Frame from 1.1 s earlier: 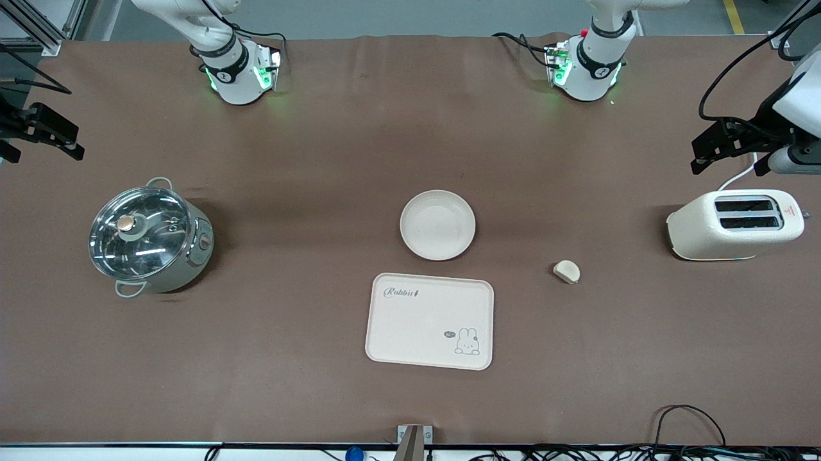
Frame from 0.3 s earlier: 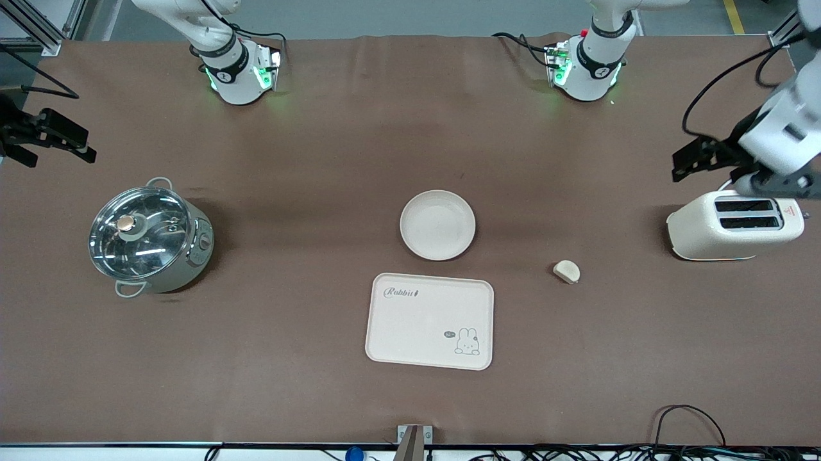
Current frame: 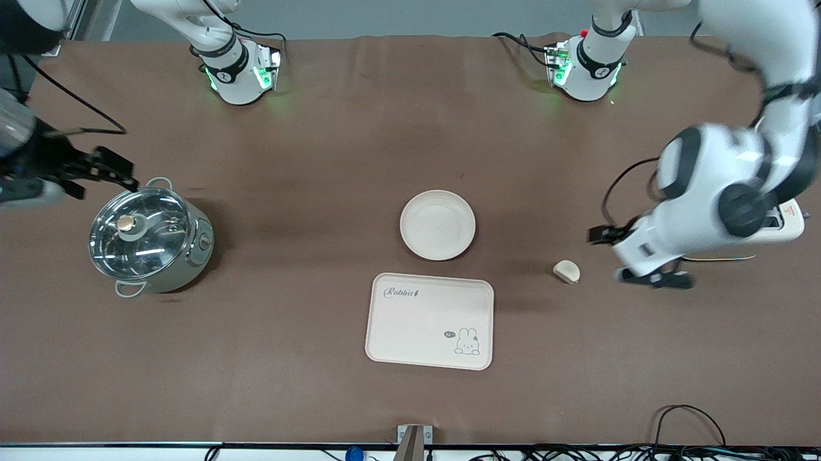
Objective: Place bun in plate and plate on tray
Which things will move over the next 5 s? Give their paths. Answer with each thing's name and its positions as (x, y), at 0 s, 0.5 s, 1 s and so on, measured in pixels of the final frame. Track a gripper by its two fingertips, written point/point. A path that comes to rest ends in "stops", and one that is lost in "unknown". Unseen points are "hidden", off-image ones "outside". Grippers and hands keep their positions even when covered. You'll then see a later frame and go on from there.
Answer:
small pale bun: (566, 271) hidden hidden hidden hidden hidden hidden hidden (447, 286) (437, 322) (435, 328)
round cream plate: (437, 224) (437, 224) (437, 224) (437, 224) (437, 224) (438, 227) (442, 241) (446, 255) (442, 281) (432, 316) (430, 321)
robot's left gripper: (595, 240)/(636, 245) (549, 273)/(583, 279) (553, 274)/(580, 278) (552, 275)/(557, 276) (472, 243)/(476, 242) (431, 238)/(451, 232) (471, 258)/(508, 257) (598, 263)/(645, 266) (654, 186)/(711, 185) (670, 167)/(725, 164) (668, 168)/(724, 166)
robot's right gripper: (83, 193)/(133, 187) (186, 217)/(225, 211) (298, 222)/(332, 221) (360, 219)/(392, 222) (381, 218)/(412, 219) (394, 222)/(419, 223) (407, 224)/(410, 224) (416, 234)/(417, 234) (400, 273)/(402, 274) (397, 306)/(399, 307) (388, 310)/(399, 313)

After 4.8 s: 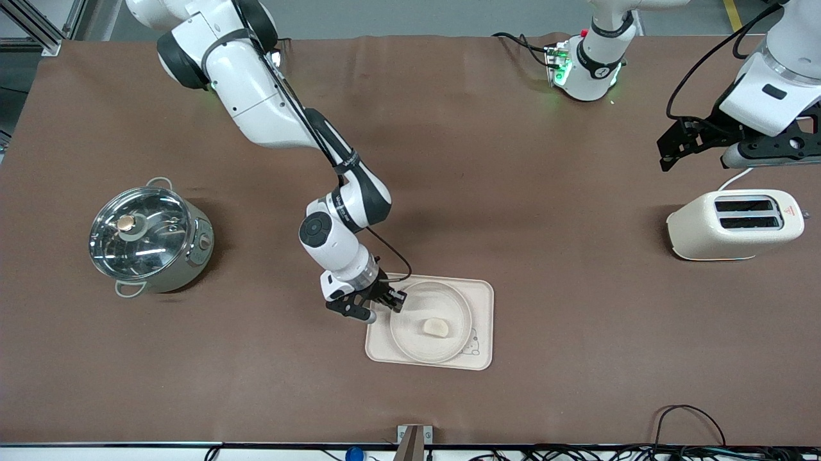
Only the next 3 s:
robot's left gripper: (665, 167)/(721, 164) (673, 169)/(730, 169) (674, 170)/(732, 172) stops
robot's right gripper: (396, 309)/(399, 310) (376, 310)/(398, 320) (368, 285)/(397, 298) (296, 271)/(329, 282) (155, 210)/(197, 214) (50, 136)/(103, 139) (34, 125)/(89, 130)

